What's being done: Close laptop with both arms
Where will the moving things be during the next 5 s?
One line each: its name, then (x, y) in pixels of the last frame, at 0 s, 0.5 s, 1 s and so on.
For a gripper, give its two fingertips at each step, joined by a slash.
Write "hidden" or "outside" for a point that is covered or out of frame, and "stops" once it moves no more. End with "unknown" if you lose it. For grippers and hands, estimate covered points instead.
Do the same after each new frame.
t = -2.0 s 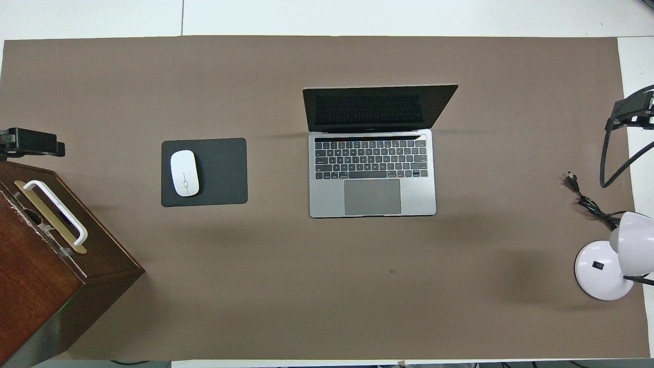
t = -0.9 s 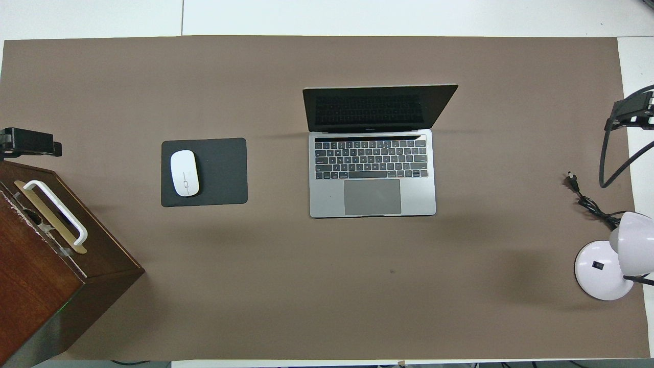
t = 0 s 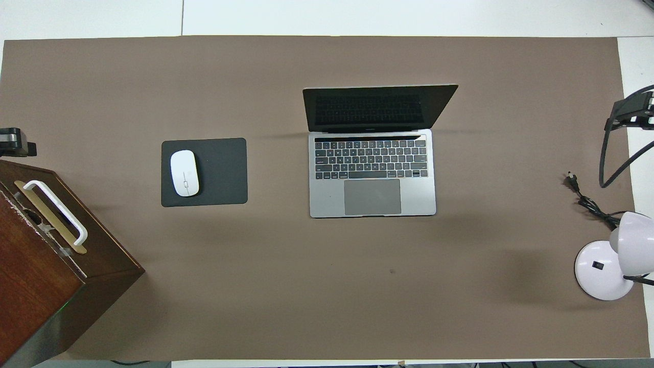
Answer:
robot's left gripper: (32, 148)/(20, 150) (21, 137)/(20, 137) (27, 128)/(27, 128) (102, 114)/(102, 114) (189, 130)/(188, 130) (255, 170)/(255, 170) (292, 188)/(292, 188) (308, 192)/(308, 192) (316, 199)/(315, 198) (321, 204)/(320, 204) (320, 204)/(320, 204)
robot's right gripper: outside/(608, 128) outside/(608, 128) outside/(608, 126) outside/(626, 112) (644, 52)/(644, 52) (529, 10)/(529, 10) (413, 35)/(413, 35) (395, 46)/(394, 46) (391, 49)/(391, 48) (398, 59)/(397, 59) (412, 70)/(412, 70)

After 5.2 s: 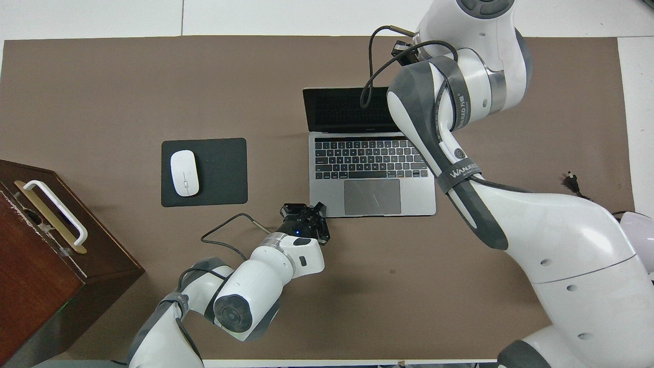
silver laptop: (375, 150) (375, 150) (375, 151) (375, 156) (374, 167) (375, 173) stops
robot's right gripper: (413, 73)/(412, 73) (413, 75)/(412, 75) (412, 82)/(412, 82) (405, 94)/(404, 94) (403, 119)/(403, 119) (411, 150)/(411, 150) (410, 168)/(410, 167) (407, 175)/(407, 175) (404, 179)/(403, 179) (402, 182)/(402, 182) (402, 184)/(401, 184)

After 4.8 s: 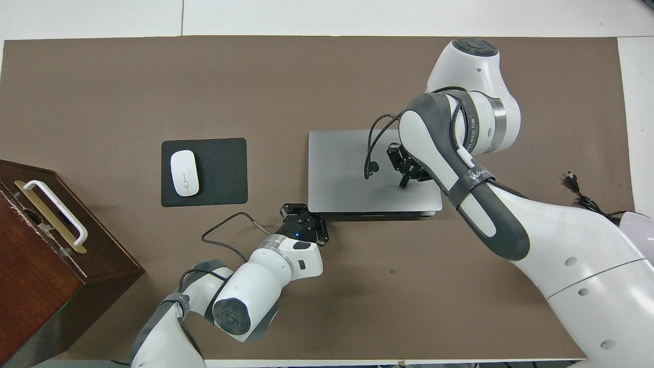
robot's left gripper: (320, 204)/(319, 204) (320, 204)/(319, 204) (319, 203)/(318, 203) (314, 200)/(314, 200) (291, 205)/(291, 205) (262, 208)/(262, 207) (228, 177)/(201, 171) (189, 159)/(146, 156) (135, 142)/(90, 145) (73, 146)/(19, 150) (40, 158)/outside
robot's right gripper: (402, 184)/(402, 184) (401, 184)/(401, 184) (421, 162)/(420, 161) (512, 110)/(499, 109) (579, 84)/(532, 78) (583, 92)/(536, 86) (601, 112)/(554, 103) (595, 117)/(548, 109) stops

